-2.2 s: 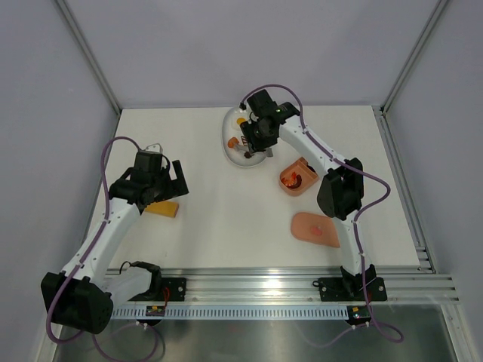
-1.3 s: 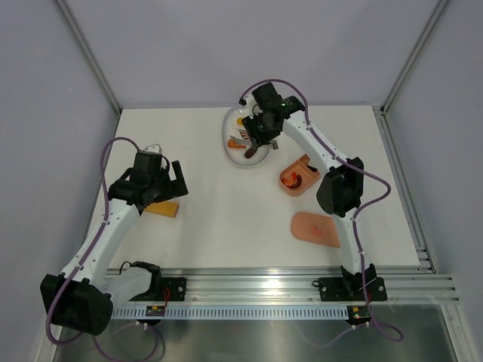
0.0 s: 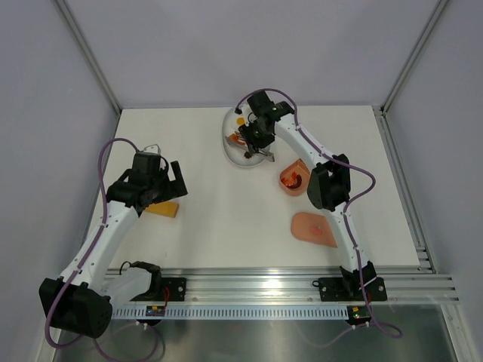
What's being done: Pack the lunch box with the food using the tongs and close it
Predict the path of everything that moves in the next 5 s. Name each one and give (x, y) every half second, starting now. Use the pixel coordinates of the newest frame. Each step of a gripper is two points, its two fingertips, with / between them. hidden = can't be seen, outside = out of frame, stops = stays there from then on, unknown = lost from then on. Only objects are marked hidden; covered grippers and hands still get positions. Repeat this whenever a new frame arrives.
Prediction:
metal tongs: (250, 147) (251, 142) stops
right gripper: (251, 152)/(252, 140) (253, 147)/(255, 137) stops

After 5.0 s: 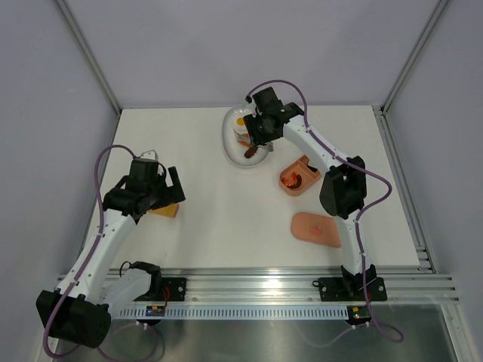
metal tongs: (253, 139) (254, 142) (254, 145) (254, 143) (254, 141) (254, 141) (254, 142) (252, 134) (253, 133) (262, 135) (278, 146)
orange toy chicken drumstick: (244, 140) (244, 140) (244, 140) (245, 139) (245, 139) (246, 138) (247, 138) (244, 132) (245, 131) (254, 130) (272, 139)
right gripper: (254, 145)/(257, 133) (254, 148)/(255, 136) (255, 152)/(254, 138) (256, 150)/(254, 136) (256, 148)/(255, 135) (256, 148)/(257, 136) (257, 148)/(259, 138) (254, 140)/(257, 131) (255, 138)/(258, 129) (265, 141)/(268, 132) (281, 153)/(286, 146)

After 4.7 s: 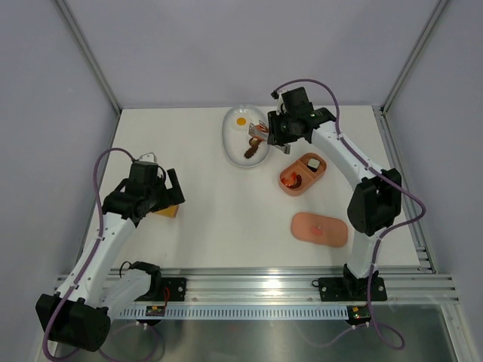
metal tongs: (268, 137) (286, 152) (304, 166) (310, 175) (311, 177) (315, 175) (320, 174) (319, 175) (314, 176) (311, 176) (319, 173)
orange toy chicken drumstick: (260, 131) (279, 144) (298, 157) (302, 166) (303, 169) (303, 172) (304, 173) (303, 173) (296, 175) stops
left gripper: (171, 169)/(127, 179) (172, 169)/(128, 178) (173, 168)/(130, 177) (176, 169)/(132, 176) (178, 169)/(135, 175) (180, 169)/(137, 175) stops
right gripper: (271, 144)/(275, 136) (288, 159)/(293, 153) (305, 175)/(312, 169) (310, 184)/(318, 179) (310, 187)/(320, 181) (313, 186)/(323, 180) (317, 185)/(326, 181) (316, 185)/(325, 181) (312, 186)/(321, 181) (310, 185)/(319, 180) (317, 183)/(326, 179)

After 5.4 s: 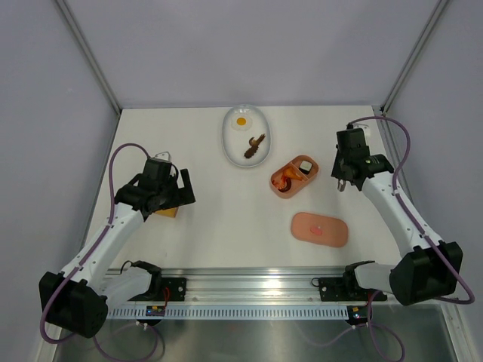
metal tongs: (343, 162) (346, 149) (347, 160) stops
salmon-pink lunch box lid: (319, 229) (319, 229) (319, 229) (319, 229) (319, 229) (319, 229) (319, 229) (319, 229) (323, 214) (323, 184) (307, 164)
left gripper: (183, 169)/(140, 174) (183, 169)/(140, 174) (183, 168)/(140, 173) (181, 166)/(140, 170) (188, 164)/(149, 165) stops
right gripper: (336, 176)/(346, 175) (334, 162)/(346, 163) (327, 161)/(358, 163) (330, 156)/(361, 160) (312, 199)/(344, 207) (306, 222)/(330, 228) (307, 226)/(325, 229) (311, 227)/(319, 228) (317, 213)/(325, 214) (316, 187)/(323, 187) (301, 165)/(307, 163)

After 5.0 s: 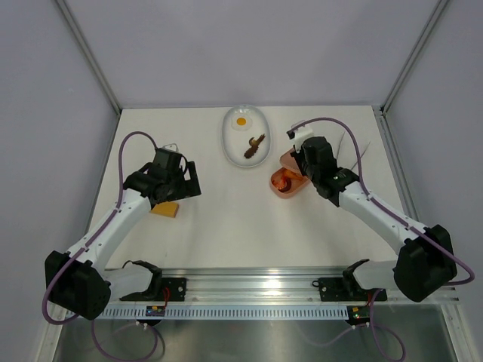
salmon-pink lunch box lid: (306, 162) (298, 151) (298, 158) (297, 162) (294, 168) (294, 173) stops
right gripper: (300, 164)/(306, 161) (293, 156)/(299, 153) (293, 162)/(299, 159) (293, 165)/(299, 162) (291, 171)/(297, 168) stops

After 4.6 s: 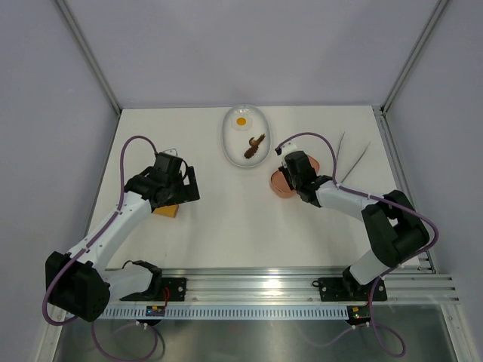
right gripper: (290, 174)/(296, 171) (289, 173)/(295, 170) (288, 172)/(294, 169) (287, 170)/(293, 167) (287, 169)/(293, 166) (287, 167)/(293, 164) (286, 168)/(292, 165) (284, 170)/(294, 166) (282, 168)/(305, 160) (285, 168)/(309, 160) (281, 174)/(306, 165)

